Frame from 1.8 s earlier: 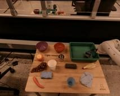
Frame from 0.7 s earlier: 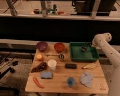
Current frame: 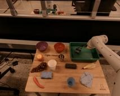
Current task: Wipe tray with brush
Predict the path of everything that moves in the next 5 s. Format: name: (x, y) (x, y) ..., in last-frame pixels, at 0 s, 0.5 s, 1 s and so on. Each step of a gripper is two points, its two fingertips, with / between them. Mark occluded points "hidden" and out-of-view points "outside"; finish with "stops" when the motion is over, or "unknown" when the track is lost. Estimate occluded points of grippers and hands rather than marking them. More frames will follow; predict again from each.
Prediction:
black dish brush: (83, 48) (84, 50) (85, 52) (89, 52) (90, 51) (89, 49) (88, 46) (87, 47) (85, 49) (85, 51) (89, 51)
robot's right gripper: (87, 45)/(87, 45) (87, 47)/(87, 46) (90, 49)/(90, 49) (93, 49)/(93, 49) (98, 49)/(98, 48) (96, 46)/(96, 46) (92, 43)/(92, 43) (91, 43)/(91, 42) (87, 46)/(87, 45) (89, 48)/(89, 47) (94, 48)/(94, 47)

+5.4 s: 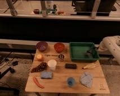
black dish brush: (93, 50) (91, 48) (88, 46) (86, 47) (84, 50) (86, 51) (91, 51) (93, 50) (90, 47) (87, 47) (85, 49)
robot's right gripper: (99, 47)/(99, 47) (96, 45)/(96, 45) (92, 42)/(92, 42) (90, 44)/(90, 44) (89, 47)/(89, 47) (91, 49)/(91, 48) (96, 49)/(97, 48) (99, 48)/(99, 47) (94, 44)/(94, 44) (92, 42)/(92, 42) (88, 46)/(88, 45)

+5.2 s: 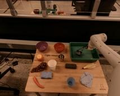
black dish brush: (84, 49) (87, 50) (91, 50) (90, 47) (86, 46) (84, 48) (86, 50) (89, 49) (91, 49) (90, 48) (88, 48)
robot's right gripper: (88, 47)/(88, 46) (92, 48)/(92, 47) (97, 47)/(97, 47) (95, 44)/(95, 44) (91, 42)/(91, 42) (89, 46)/(89, 45) (91, 48)/(92, 47) (95, 45)/(95, 45) (97, 47)/(97, 46) (96, 48)/(96, 47) (93, 46)/(93, 45)

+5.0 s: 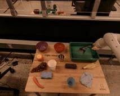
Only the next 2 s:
black dish brush: (88, 48) (87, 48) (87, 48) (88, 49) (92, 54)
robot's right gripper: (93, 46)/(93, 45) (92, 46)/(92, 45) (92, 47)/(92, 45) (91, 51)/(94, 41) (91, 51)/(94, 40)

